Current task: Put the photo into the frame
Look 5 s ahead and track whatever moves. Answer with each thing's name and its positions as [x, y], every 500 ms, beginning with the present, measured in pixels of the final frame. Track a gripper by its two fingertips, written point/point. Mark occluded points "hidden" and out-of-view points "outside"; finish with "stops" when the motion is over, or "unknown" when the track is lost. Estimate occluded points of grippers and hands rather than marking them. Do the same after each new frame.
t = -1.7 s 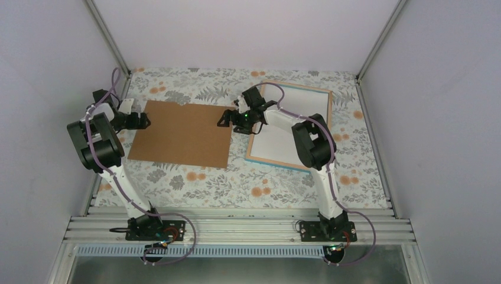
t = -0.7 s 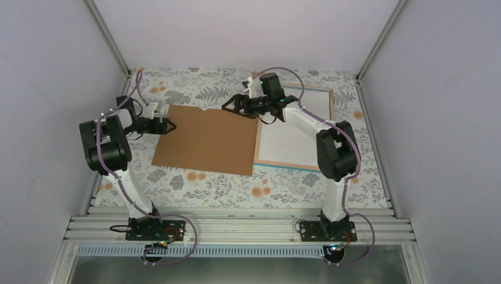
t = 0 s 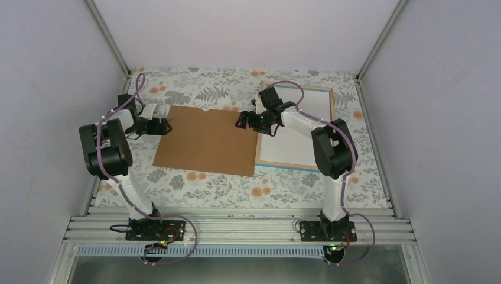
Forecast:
brown backing board: [209, 140] [209, 140] [208, 140] [209, 137] [224, 134] [233, 139] [231, 139] [230, 136] [228, 132] [231, 103] [233, 96]
wooden picture frame with white sheet: [297, 127] [305, 127] stops
robot's left gripper: [154, 129]/[171, 129] [153, 129]/[171, 129] [161, 128]/[177, 129] [167, 126]/[179, 128] [177, 126]/[188, 128] [189, 125]/[204, 134] [239, 155]/[241, 180] [250, 155]/[252, 171] [243, 158]/[243, 161] [246, 119]/[246, 119] [225, 68]/[225, 68]
robot's right gripper: [236, 125]/[254, 130] [246, 131]/[266, 133] [237, 126]/[256, 130] [242, 122]/[257, 128] [253, 104]/[267, 111] [268, 116]/[282, 125] [275, 112]/[290, 120] [291, 99]/[307, 105] [299, 102]/[317, 106] [333, 105]/[352, 108] [331, 116]/[348, 120]

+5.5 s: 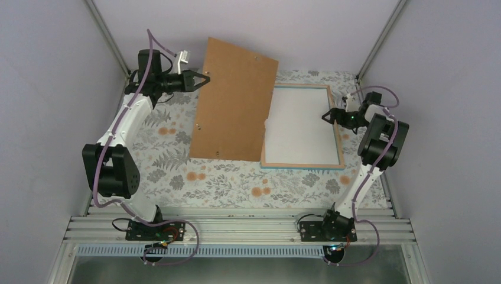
brown backing board: [234, 100] [231, 117] [234, 131] [240, 145] [247, 152] [253, 152] [253, 152] [253, 153] [253, 152] [252, 145] [252, 140]
wooden picture frame with white sheet: [301, 126] [284, 141] [268, 152] [257, 156] [255, 157] [255, 156] [255, 156] [254, 155] [254, 153] [252, 145] [253, 140]
robot's left gripper: [209, 79]/[209, 79] [199, 88]/[199, 88] [200, 109]/[200, 109] [208, 121]/[208, 120] [218, 128]/[219, 128] [225, 129]/[225, 128] [220, 132]/[233, 123] [216, 130]/[235, 130] [208, 135]/[215, 134] [215, 131]/[217, 130] [210, 130]/[214, 129]
robot's right gripper: [322, 118]/[335, 122] [298, 124]/[309, 128] [296, 136]/[306, 146] [289, 142]/[297, 157] [289, 142]/[297, 157] [289, 141]/[297, 156] [288, 140]/[295, 155] [289, 139]/[297, 154] [290, 141]/[297, 154] [288, 137]/[293, 150] [287, 132]/[293, 144]

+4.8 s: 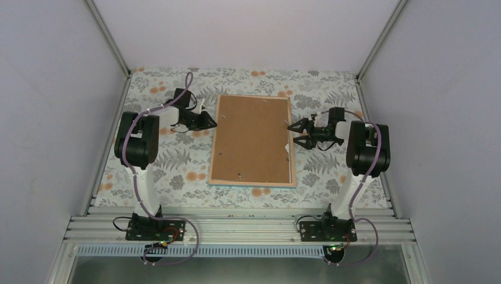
robot's left gripper: [214, 126]/[217, 126] [209, 137]/[214, 137] [213, 135]/[221, 136] [204, 116]/[223, 125] [211, 106]/[222, 128] [236, 162]/[229, 184] [240, 171]/[232, 188] [236, 179]/[233, 185] [233, 160]/[231, 172] [210, 128]/[218, 138] [214, 137]/[226, 147]
robot's right gripper: [288, 128]/[293, 140] [288, 136]/[294, 147] [286, 136]/[292, 148] [290, 120]/[302, 126] [284, 97]/[296, 89] [246, 153]/[250, 155] [247, 157]/[251, 160] [249, 155]/[252, 158] [250, 155]/[255, 158] [244, 147]/[249, 146] [240, 154]/[243, 153]

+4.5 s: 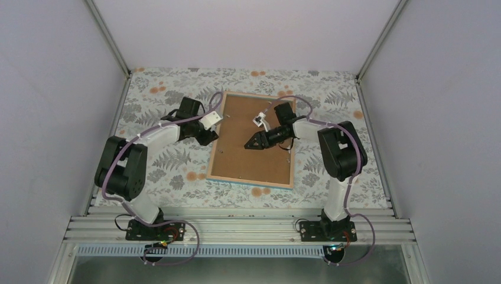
brown backing board: [254, 140] [254, 140] [254, 140] [254, 140] [254, 142] [254, 142] [254, 142] [254, 142] [251, 146] [245, 156] [243, 161]
wooden picture frame with white sheet: [254, 140] [254, 140] [254, 140] [254, 140] [254, 142] [254, 142] [254, 142] [254, 142] [251, 146] [245, 156] [243, 161]
robot's left gripper: [210, 128]/[218, 137] [214, 137]/[226, 147] [213, 140]/[223, 149] [212, 145]/[217, 151] [212, 141]/[218, 147] [223, 107]/[234, 115] [227, 102]/[238, 109] [224, 110]/[230, 114] [223, 112]/[227, 114] [212, 125]/[217, 128] [212, 126]/[219, 133]
robot's right gripper: [245, 147]/[250, 147] [240, 154]/[243, 153] [240, 155]/[243, 154] [241, 155]/[243, 154] [240, 155]/[242, 154] [245, 136]/[248, 134] [247, 123]/[251, 122] [246, 124]/[250, 123] [245, 126]/[248, 125] [238, 136]/[242, 134] [235, 137]/[239, 136]

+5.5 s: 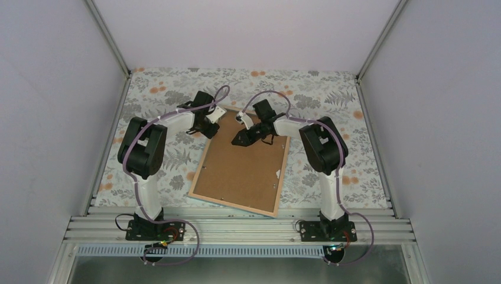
brown backing board: [243, 161] [243, 161] [243, 160] [243, 160] [243, 160] [242, 159] [249, 147] [249, 147] [249, 147] [255, 148] [256, 147]
wooden picture frame with white sheet: [243, 161] [243, 161] [243, 160] [243, 160] [243, 160] [242, 159] [249, 147] [249, 147] [249, 147] [255, 148] [256, 147]
robot's left gripper: [211, 129]/[215, 132] [212, 129]/[216, 132] [214, 127]/[220, 132] [237, 137]/[239, 143] [235, 140]/[237, 146] [234, 140]/[237, 145] [238, 130]/[241, 135] stops
robot's right gripper: [233, 143]/[236, 141] [234, 138]/[240, 134] [258, 108]/[270, 99] [262, 121]/[271, 112] [266, 119]/[270, 115] [268, 116]/[269, 114] [265, 98]/[275, 90] [285, 122]/[299, 116] [281, 131]/[292, 128] [287, 128]/[289, 128] [283, 119]/[288, 119]

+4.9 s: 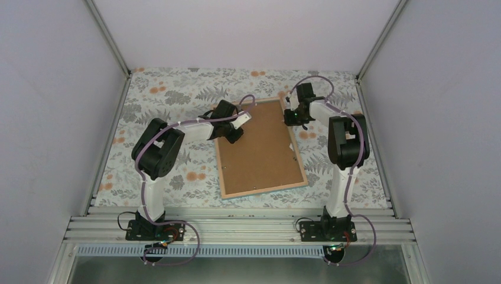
robot's left gripper: [238, 130]/[242, 134] [237, 129]/[241, 133] [237, 129]/[241, 133] [237, 129]/[241, 133] [236, 128]/[240, 132] [224, 118]/[229, 122] [206, 129]/[212, 134] [206, 130]/[212, 134] [210, 116]/[218, 121] stops
robot's right gripper: [286, 122]/[289, 122] [281, 130]/[296, 126] [290, 157]/[301, 152] [294, 155]/[298, 153] [294, 153]/[297, 153] [284, 147]/[295, 146] [284, 146]/[295, 147] [284, 147]/[294, 148] [276, 134]/[284, 131] [262, 155]/[268, 152] [263, 154]/[268, 151]

